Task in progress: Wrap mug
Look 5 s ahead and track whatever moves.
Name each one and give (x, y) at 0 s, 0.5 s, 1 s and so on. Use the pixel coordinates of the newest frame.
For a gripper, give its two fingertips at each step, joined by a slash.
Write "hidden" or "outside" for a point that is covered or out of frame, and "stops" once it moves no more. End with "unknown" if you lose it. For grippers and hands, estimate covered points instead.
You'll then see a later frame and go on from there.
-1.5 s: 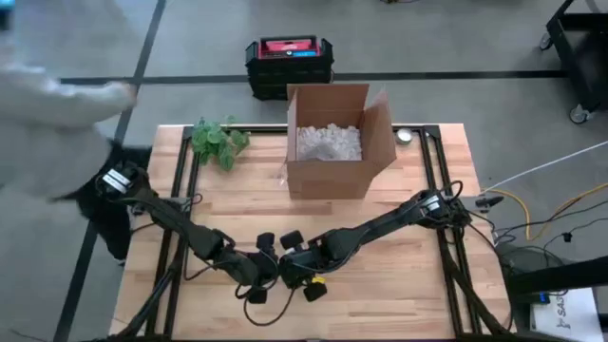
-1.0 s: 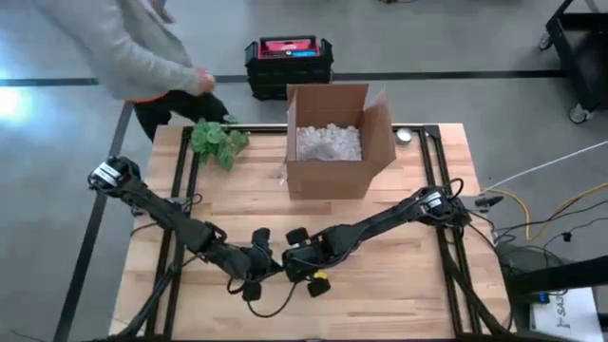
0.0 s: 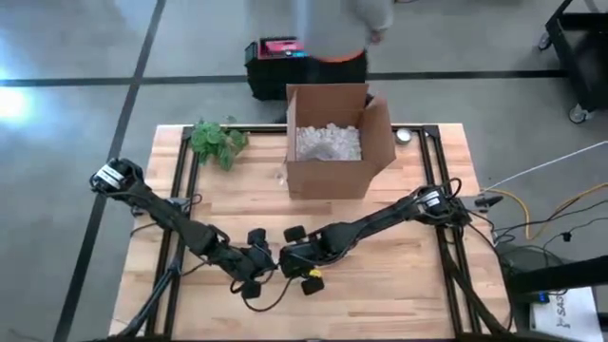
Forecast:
bubble-wrapped mug: (289, 263) (289, 263) (289, 263) (289, 263) (290, 263) (291, 262) (301, 199) (316, 169) (332, 147) (339, 139) (341, 138)
right gripper: (284, 272)/(280, 259) (286, 273)/(282, 258) (288, 274)/(283, 257) (290, 275)/(284, 256) (288, 273)/(284, 259) (286, 272)/(283, 262) (303, 214)/(301, 203) (316, 181)/(314, 170) (329, 153)/(327, 144) (335, 143)/(332, 130) (346, 133)/(342, 119)

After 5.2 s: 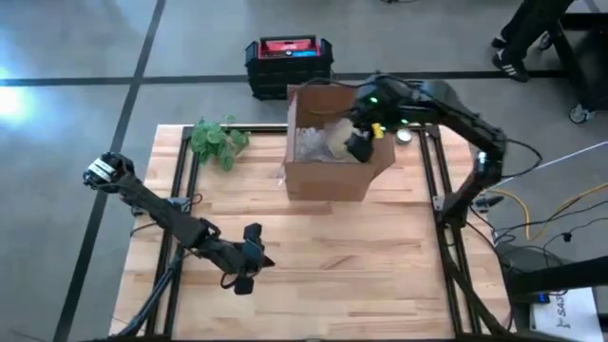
left gripper: (275, 265)/(275, 262) (267, 250)/(267, 247) (262, 230)/(262, 227) (258, 218)/(258, 215) (253, 213)/(253, 210) (247, 211)/(247, 208) (241, 210)/(241, 207) (242, 205)/(242, 202) (244, 207)/(244, 205) (246, 209)/(246, 207) (248, 211)/(248, 208)
right gripper: (352, 126)/(349, 113) (345, 196)/(344, 181) (339, 224)/(339, 216) (342, 225)/(342, 222) (352, 226)/(352, 223) (371, 209)/(371, 206) (377, 207)/(377, 204) stops

